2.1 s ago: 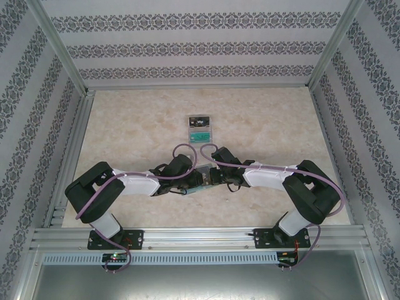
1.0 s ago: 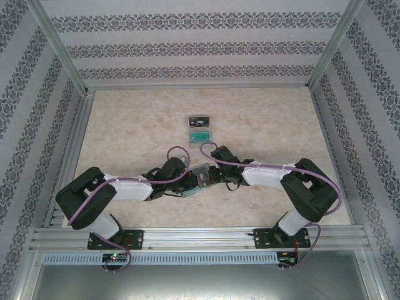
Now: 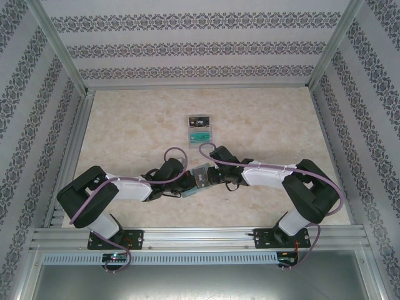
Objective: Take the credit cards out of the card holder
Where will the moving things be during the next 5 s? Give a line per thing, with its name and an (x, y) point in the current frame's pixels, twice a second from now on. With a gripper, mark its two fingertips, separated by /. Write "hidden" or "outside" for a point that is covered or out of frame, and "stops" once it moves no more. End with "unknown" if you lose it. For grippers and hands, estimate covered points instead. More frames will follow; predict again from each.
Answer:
black VIP card: (199, 178) (198, 177) (196, 177) (193, 175) (188, 169) (182, 164) (178, 159) hidden hidden hidden hidden
robot's left gripper: (197, 181)/(197, 181) (198, 178)/(198, 178) (197, 178)/(197, 178) (192, 180)/(192, 180) (186, 179)/(187, 179) (179, 170)/(179, 170) (183, 144)/(184, 144) (197, 132)/(197, 132) (202, 122)/(202, 122) (200, 123)/(200, 123) (196, 124)/(196, 124)
robot's right gripper: (210, 174)/(212, 174) (207, 170)/(209, 169) (207, 169)/(209, 169) (207, 169)/(209, 169) (208, 169)/(210, 169) (217, 156)/(222, 155) (227, 159)/(248, 157) (229, 158)/(249, 157) stops

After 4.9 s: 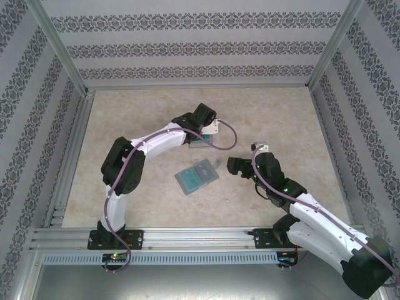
robot's left gripper: (196, 124)/(196, 124) (196, 125)/(196, 126) (195, 118)/(196, 122) (193, 112)/(194, 118) (189, 107)/(193, 115) (164, 136)/(179, 140) (167, 179)/(167, 179) (177, 184)/(177, 184) (178, 183)/(179, 183) (179, 183)/(179, 183) (175, 178)/(175, 178)
robot's right gripper: (232, 157)/(252, 158) (232, 157)/(252, 158) (232, 157)/(252, 158) (231, 158)/(251, 158) (229, 159)/(247, 159) (213, 163)/(221, 161) (205, 171)/(212, 169) (204, 173)/(213, 171) (198, 177)/(206, 174) (189, 179)/(199, 177) (186, 175)/(194, 173)

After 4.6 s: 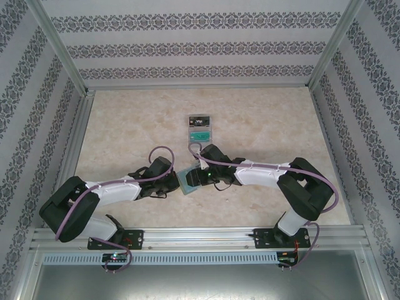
robot's left gripper: (178, 183)/(179, 183) (176, 179)/(176, 179) (189, 177)/(189, 177) (190, 180)/(190, 180) (190, 180)/(191, 180) (190, 180)/(191, 180) (188, 179)/(189, 179) (189, 178)/(192, 176) (194, 179)/(196, 177) stops
robot's right gripper: (187, 179)/(196, 177) (190, 171)/(199, 170) (206, 170)/(209, 170) (208, 168)/(211, 168) (209, 164)/(212, 164) (211, 165)/(214, 165) (208, 167)/(211, 166) (206, 169)/(209, 169) (206, 170)/(209, 170) stops

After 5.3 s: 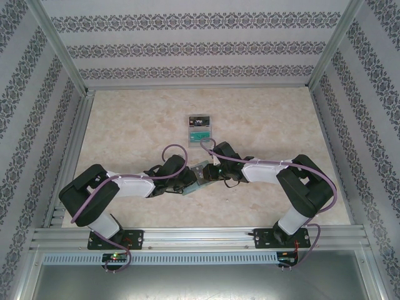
black VIP card: (201, 174) (201, 174) (199, 175) (193, 178) (188, 180) (183, 173) (183, 161) (187, 151) hidden hidden hidden
robot's left gripper: (196, 178)/(197, 177) (197, 178)/(198, 177) (196, 178)/(197, 178) (192, 180)/(192, 180) (186, 182)/(186, 182) (179, 182)/(179, 182) (179, 157)/(180, 157) (187, 137)/(187, 138) (198, 122)/(198, 122) stops
robot's right gripper: (204, 172)/(207, 172) (204, 172)/(207, 172) (205, 172)/(208, 172) (205, 172)/(208, 172) (205, 172)/(208, 172) (205, 172)/(208, 172) (212, 162)/(225, 161) (225, 159)/(244, 157) (232, 158)/(251, 158) stops

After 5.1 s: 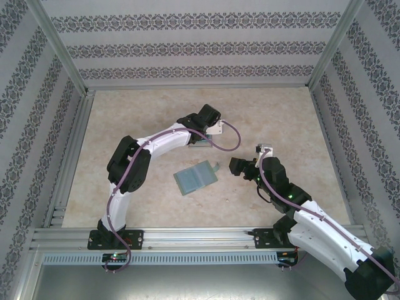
robot's left gripper: (199, 123)/(199, 123) (197, 121)/(197, 125) (192, 109)/(193, 117) (189, 107)/(193, 115) (163, 128)/(177, 133) (164, 178)/(174, 175) (173, 179)/(182, 175) (177, 180)/(185, 176) (180, 181)/(187, 177) (179, 182)/(187, 178) (183, 181)/(191, 177)
robot's right gripper: (234, 157)/(254, 158) (234, 157)/(254, 158) (234, 157)/(254, 159) (232, 158)/(252, 160) (222, 167)/(236, 165) (205, 168)/(215, 166) (204, 177)/(212, 175) stops

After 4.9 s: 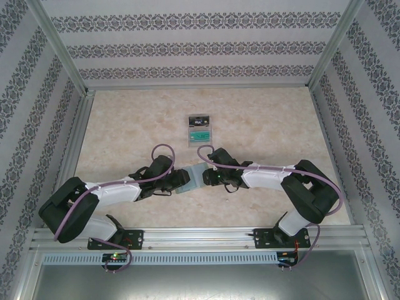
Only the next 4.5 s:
robot's left gripper: (182, 181)/(190, 177) (189, 179)/(198, 175) (195, 174)/(203, 171) (186, 175)/(194, 172) (189, 176)/(195, 174) (190, 178)/(196, 175) (190, 180)/(195, 177) (191, 179)/(195, 178) stops
robot's right gripper: (205, 176)/(212, 175) (205, 176)/(212, 175) (206, 176)/(213, 175) (210, 171)/(216, 170) (204, 170)/(205, 169) (205, 172)/(206, 172) (202, 174)/(203, 174) stops

